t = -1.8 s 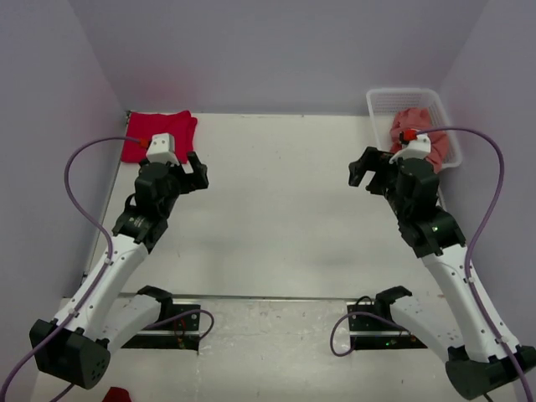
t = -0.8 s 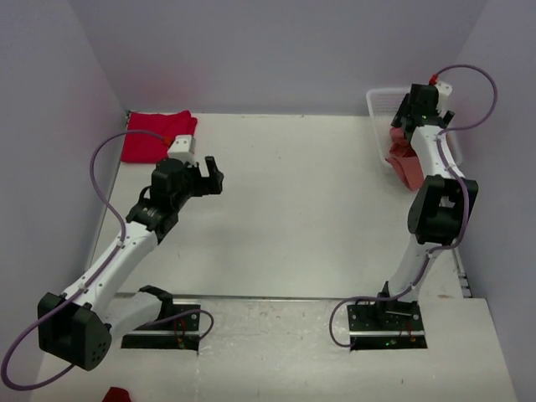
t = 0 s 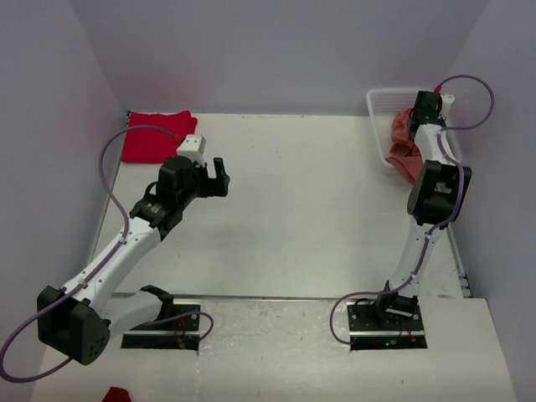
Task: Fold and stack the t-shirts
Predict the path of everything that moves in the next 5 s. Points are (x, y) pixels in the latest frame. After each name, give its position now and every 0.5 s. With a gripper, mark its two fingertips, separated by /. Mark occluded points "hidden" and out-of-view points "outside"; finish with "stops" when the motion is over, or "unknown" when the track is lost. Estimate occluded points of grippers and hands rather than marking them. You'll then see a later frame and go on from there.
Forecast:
salmon pink t-shirt: (415, 144) (402, 104) (392, 76) (381, 98) (295, 109) (293, 142) (291, 175) (291, 202) (294, 199) stops
robot's left gripper: (200, 176)/(228, 178) (196, 177)/(224, 178) (179, 166)/(210, 163) (173, 164)/(205, 161) (157, 155)/(191, 150) (158, 152)/(193, 149) (178, 164)/(211, 164) (181, 164)/(213, 165) (230, 196)/(252, 202) (251, 241)/(272, 248) (265, 237)/(282, 241)
robot's right gripper: (428, 141)/(428, 141) (417, 98)/(417, 99) (440, 18)/(440, 18) (411, 20)/(412, 20) (354, 55)/(354, 55) (314, 150)/(314, 150) (287, 164)/(287, 164) (277, 143)/(305, 132) (308, 134)/(339, 127) (325, 160)/(355, 158) (329, 163)/(359, 161)

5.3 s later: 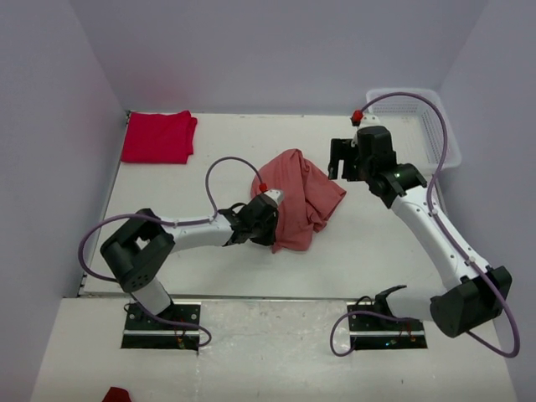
salmon pink t-shirt: (295, 199) (295, 195) (295, 195) (294, 195) (292, 194) (292, 187) (318, 211) (362, 206) stops
robot's left gripper: (275, 240)/(275, 240) (270, 223)/(270, 223) (269, 226)/(269, 226) (268, 226)/(268, 226) (263, 223)/(263, 223) (214, 170)/(214, 170) (163, 144)/(163, 144) (232, 218)/(243, 221) (293, 256)/(307, 268) (322, 270)/(335, 283) (333, 275)/(342, 283)
robot's right gripper: (330, 167)/(356, 166) (316, 197)/(332, 198) (304, 209)/(316, 209) (305, 210)/(312, 210) (311, 215)/(311, 215) (351, 149)/(351, 149) (397, 131)/(397, 131) (390, 133)/(390, 133) (384, 137)/(384, 137) stops

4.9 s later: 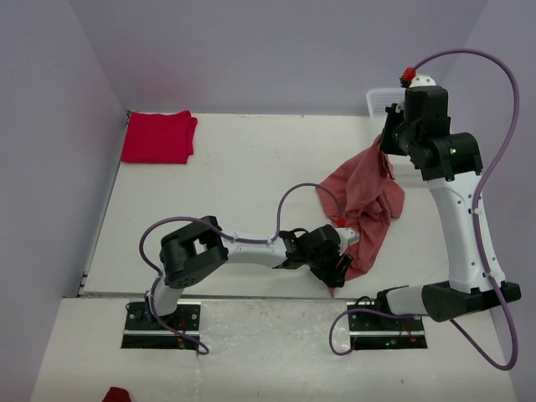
salmon pink t-shirt: (361, 206) (361, 206) (352, 197) (312, 205) (297, 214) (318, 214) (309, 210) (256, 206) (245, 218) (241, 217) (240, 216)
robot's left gripper: (331, 274)/(343, 285) (335, 278)/(335, 278) (306, 220)/(306, 220) (210, 176)/(210, 176) (150, 165)/(150, 165) (226, 206)/(226, 206) (194, 184)/(194, 184) (191, 178)/(191, 178) (231, 163)/(231, 163) (185, 157)/(185, 157) (174, 158)/(174, 158)
robot's right gripper: (383, 138)/(383, 138) (382, 139)/(382, 139) (383, 135)/(383, 135) (402, 125)/(402, 125) (423, 137)/(423, 137) (406, 120)/(406, 120) (385, 96)/(385, 96) (266, 93)/(282, 89) (294, 105)/(318, 100) (282, 247)/(297, 240) (264, 277)/(279, 270)

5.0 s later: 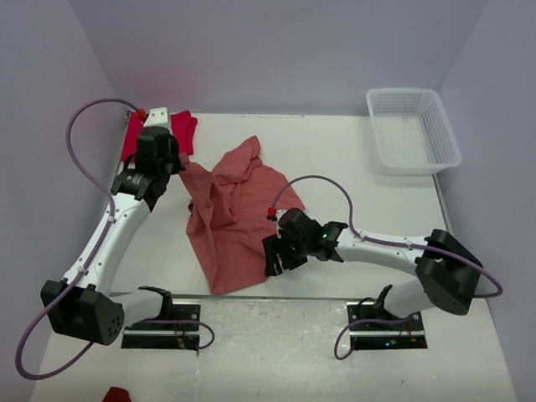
salmon pink t-shirt: (240, 216) (240, 216) (240, 210) (242, 191) (248, 192) (253, 198) (260, 215) (266, 221) (269, 209) (256, 168) (250, 178)
robot's left gripper: (173, 157)/(173, 157) (176, 157)/(176, 157) (176, 158)/(176, 158) (169, 159)/(169, 159) (148, 146)/(148, 146) (121, 157)/(121, 157) (140, 175)/(140, 175) (164, 191)/(164, 191) (178, 166)/(178, 166) (148, 96)/(148, 96) (83, 110)/(83, 110)
robot's right gripper: (266, 273)/(281, 267) (251, 276)/(265, 270) (250, 280)/(250, 280) (283, 197)/(283, 197) (331, 175)/(331, 175) (374, 170)/(374, 170) (373, 196)/(373, 196) (355, 211)/(355, 211) (349, 183)/(349, 183) (369, 138)/(369, 138) (414, 163)/(414, 163)

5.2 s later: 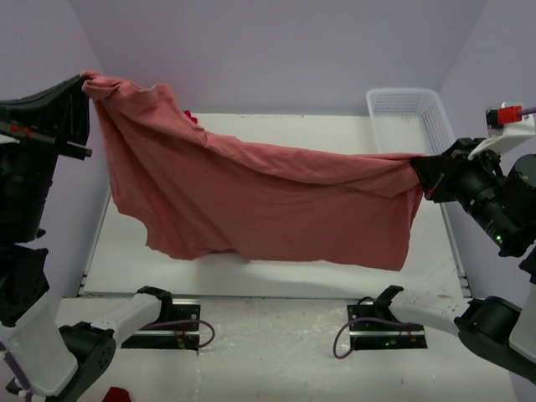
salmon pink t-shirt: (250, 190) (247, 186) (245, 182) (255, 178) (265, 174) (276, 170) stops
robot's left gripper: (87, 72)/(87, 72) (95, 63)/(95, 63) (70, 63)/(70, 63) (185, 19)/(185, 19) (222, 77)/(222, 77) (197, 75)/(223, 78) (205, 122)/(234, 123) (206, 221)/(230, 219) (214, 251)/(235, 247) (218, 257)/(236, 252) (228, 252)/(236, 250)
robot's right gripper: (413, 155)/(413, 155) (406, 152)/(406, 152) (422, 156)/(422, 156) (369, 110)/(369, 110) (344, 109)/(344, 109) (323, 109)/(350, 106) (344, 146)/(370, 147) (345, 154)/(373, 156) (343, 160)/(370, 162) (344, 159)/(372, 161) (346, 158)/(374, 160)

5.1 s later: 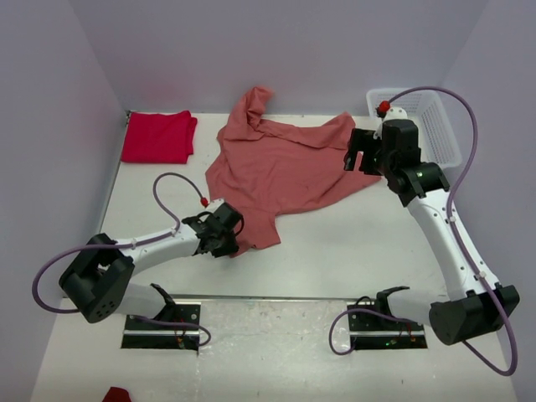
salmon pink t-shirt: (277, 168) (277, 169) (277, 169) (277, 169) (277, 169) (277, 169) (275, 170) (267, 175) (260, 179) stops
robot's left gripper: (230, 252)/(235, 250) (236, 251)/(236, 251) (223, 256)/(223, 256) (233, 243)/(237, 242) (230, 243)/(240, 241) (235, 246)/(235, 246) (221, 241)/(221, 241) (195, 227)/(195, 227) (170, 217)/(170, 217) (174, 214)/(174, 214) (177, 214)/(177, 214)
robot's right gripper: (346, 157)/(375, 159) (347, 157)/(375, 159) (346, 158)/(375, 160) (346, 158)/(375, 161) (346, 158)/(375, 161) (347, 158)/(376, 161) (342, 164)/(371, 167) (336, 181)/(358, 184) (337, 205)/(358, 210) (341, 218)/(360, 223) (344, 215)/(352, 217)

